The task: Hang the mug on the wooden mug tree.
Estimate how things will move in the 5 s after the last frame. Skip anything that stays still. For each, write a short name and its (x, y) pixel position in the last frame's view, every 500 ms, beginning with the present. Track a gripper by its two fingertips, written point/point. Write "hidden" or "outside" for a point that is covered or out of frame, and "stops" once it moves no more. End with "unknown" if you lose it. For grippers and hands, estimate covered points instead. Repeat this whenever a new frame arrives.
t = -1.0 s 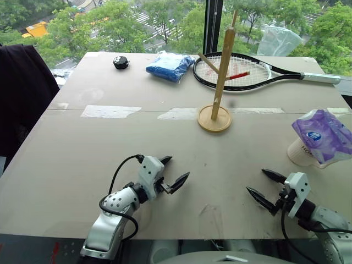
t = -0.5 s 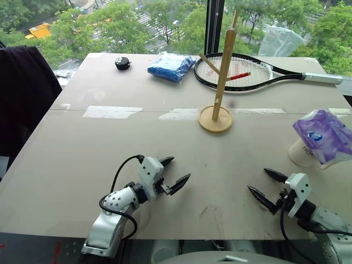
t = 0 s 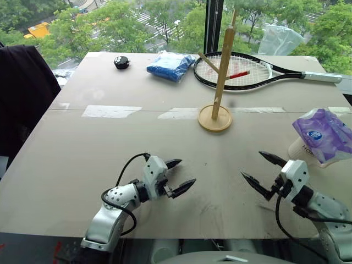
purple tissue pack: (325, 136) (325, 136) (327, 141) (328, 136) hidden hidden (341, 207) (338, 203) (339, 197) (340, 194) (340, 194)
pale pink HOME mug: (315, 150) (315, 150) (315, 150) (315, 150) (315, 150) (316, 149) (318, 148) (314, 145) (311, 142) (310, 146) (295, 129)
left gripper: (182, 160)/(196, 179) (214, 124)/(225, 152) (217, 127)/(229, 156) (222, 128)/(232, 158) (245, 136)/(247, 173) (247, 140)/(246, 177) (249, 145)/(245, 182) (249, 144)/(247, 181) (247, 142)/(246, 178) (235, 129)/(243, 157) (225, 122)/(238, 147)
right gripper: (259, 152)/(241, 172) (326, 102)/(295, 124) (321, 139)/(307, 142) (318, 132)/(312, 134) outside outside (341, 160)/(321, 167) (337, 153)/(316, 161) (333, 150)/(317, 155) (324, 154)/(318, 158) (310, 132)/(305, 136)

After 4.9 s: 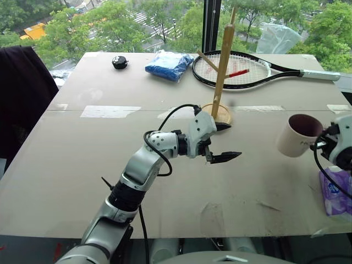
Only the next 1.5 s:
pale pink HOME mug: (300, 136) (274, 101) (254, 91) (241, 93)
left gripper: (232, 126)/(242, 153) (199, 105)/(220, 121) (189, 97)/(214, 109) (185, 94)/(213, 106)
right gripper: (316, 142)/(310, 146) (285, 88)/(282, 94) (263, 72)/(260, 78) (245, 69)/(249, 81)

